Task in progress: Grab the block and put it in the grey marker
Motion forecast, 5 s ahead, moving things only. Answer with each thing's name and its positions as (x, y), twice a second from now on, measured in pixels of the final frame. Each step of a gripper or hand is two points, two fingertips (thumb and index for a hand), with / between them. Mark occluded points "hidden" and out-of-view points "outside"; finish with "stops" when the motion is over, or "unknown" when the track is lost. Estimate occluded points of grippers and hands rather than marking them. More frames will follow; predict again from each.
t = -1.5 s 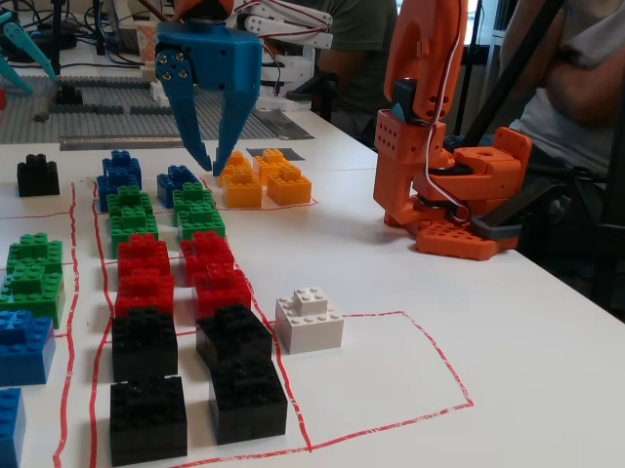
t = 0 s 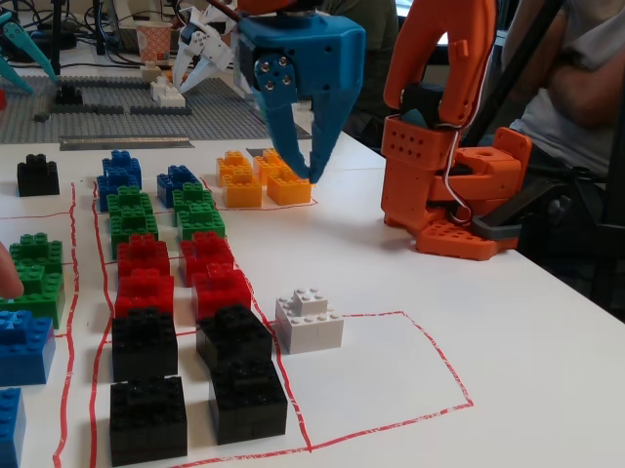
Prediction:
white lego block: (310, 321) (310, 321) (310, 321) (310, 321) (310, 321) (310, 321) (314, 310) (318, 268) (289, 168) (270, 116) (267, 117)
human hand: (0, 283)/(17, 292) outside outside (1, 105)/(12, 100) outside (0, 132)/(50, 174) outside outside outside outside outside
gripper: (304, 186)/(304, 186) (346, 209)/(346, 209) (355, 244)/(393, 238) (353, 270)/(405, 259) (349, 294)/(400, 282) (340, 315)/(387, 303) (332, 324)/(365, 316) (346, 266)/(375, 258) (300, 184)/(327, 179) (277, 135)/(301, 133) (274, 134)/(295, 133)

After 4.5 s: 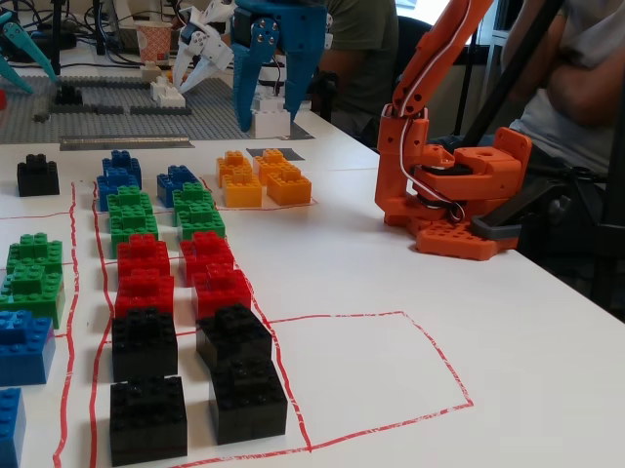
white lego block: (270, 116) (267, 117) (273, 120) (272, 138) stops
gripper: (277, 135)/(301, 133) (274, 134)/(295, 133) (278, 135)/(298, 135) (279, 152)/(297, 152) (289, 152)/(332, 149) (292, 111)/(331, 109) (270, 117)/(276, 116) (264, 146)/(264, 146) (258, 174)/(259, 174) (251, 189)/(251, 189) (240, 201)/(240, 201)

